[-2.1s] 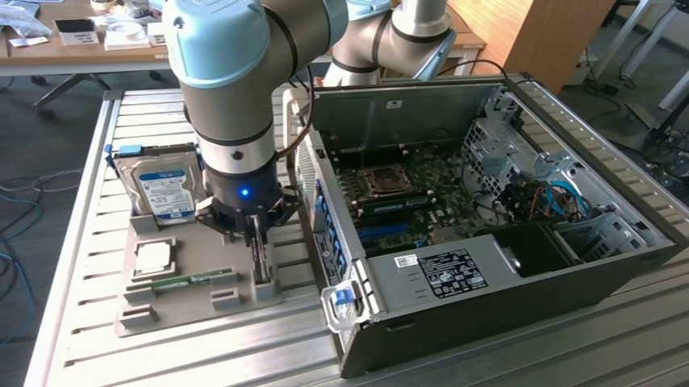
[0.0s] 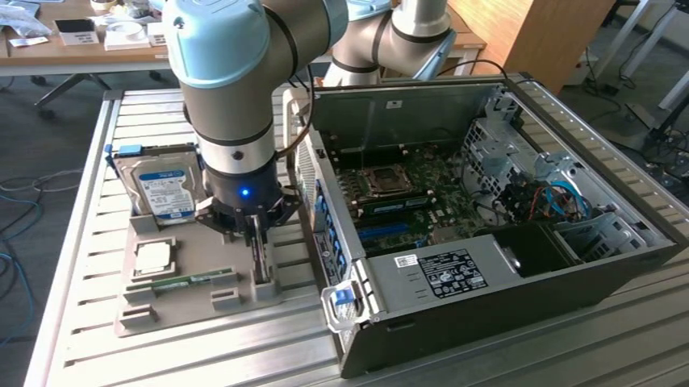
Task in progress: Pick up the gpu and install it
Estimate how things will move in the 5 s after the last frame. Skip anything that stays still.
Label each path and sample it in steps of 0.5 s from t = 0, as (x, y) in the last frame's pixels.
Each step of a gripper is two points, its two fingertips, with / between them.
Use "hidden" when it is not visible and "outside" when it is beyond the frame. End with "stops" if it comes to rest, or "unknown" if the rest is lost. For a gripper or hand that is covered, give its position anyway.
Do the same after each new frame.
graphics card: (257, 246) (257, 241) (256, 237) (256, 232) (255, 227) (254, 220) (253, 213) (252, 206) (251, 200) (250, 196) (250, 193)
robot gripper: (249, 246)/(265, 244) (248, 241)/(264, 239) (247, 236)/(264, 234) (246, 231)/(263, 229) (245, 225)/(262, 223) (244, 219)/(262, 216) (243, 212)/(261, 209) (242, 205)/(261, 202) (241, 199)/(261, 196) (240, 195)/(260, 192) (240, 192)/(259, 189)

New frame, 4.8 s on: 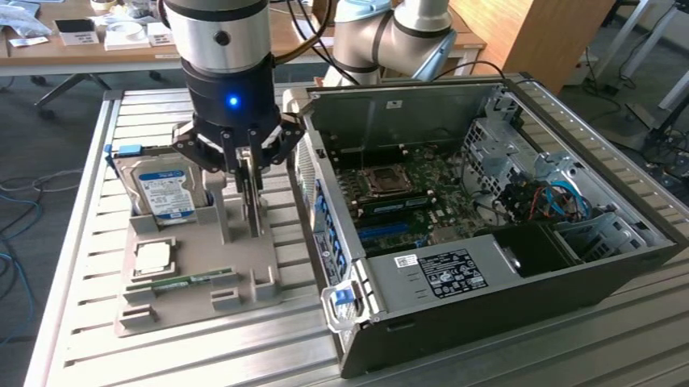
graphics card: (250, 193) (249, 192) (249, 190) (249, 189) (249, 187) (248, 178) (247, 170) (247, 161) (246, 157) stops
robot gripper: (240, 192)/(259, 189) (240, 191)/(259, 188) (240, 189)/(259, 186) (239, 188)/(259, 184) (239, 186)/(258, 183) (238, 177)/(258, 174) (237, 168)/(258, 166) (236, 159)/(257, 157) (236, 154)/(257, 152) stops

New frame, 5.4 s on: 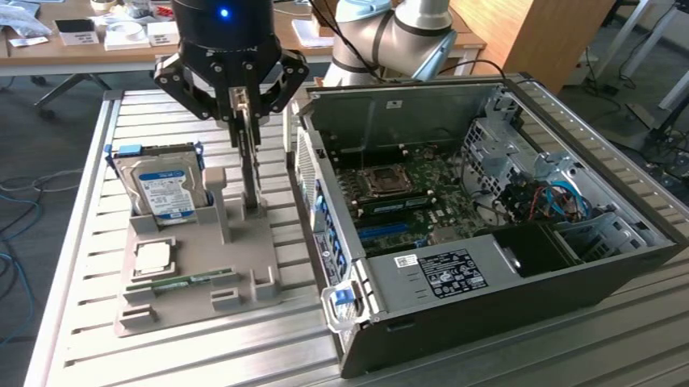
graphics card: (245, 152) (245, 150) (245, 149) (245, 148) (245, 146) (245, 143) (246, 142) (250, 142) (261, 139) (274, 137) (288, 135)
robot gripper: (235, 147)/(257, 145) (234, 146)/(257, 144) (234, 144)/(256, 143) (234, 143)/(256, 142) (233, 141)/(255, 140) (233, 140)/(255, 138) (234, 140)/(257, 138) (238, 139)/(261, 137) (250, 138)/(271, 137) (262, 136)/(284, 135) (276, 135)/(298, 134)

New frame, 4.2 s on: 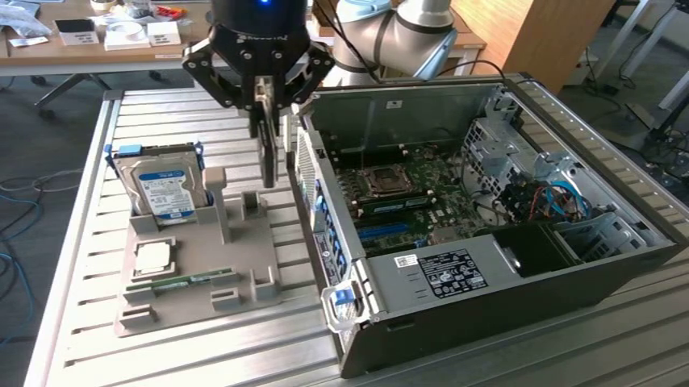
graphics card: (266, 139) (280, 137) (294, 134) (308, 132) (322, 130) (334, 129) (347, 127) (359, 126) (371, 125) (380, 123) (389, 122)
robot gripper: (254, 138)/(276, 137) (268, 136)/(289, 135) (282, 134)/(303, 133) (296, 132)/(317, 131) (310, 130)/(331, 129) (323, 128)/(343, 127) (336, 127)/(356, 125) (349, 125)/(368, 123) (362, 124)/(381, 120) (372, 123)/(391, 119) (382, 122)/(400, 117)

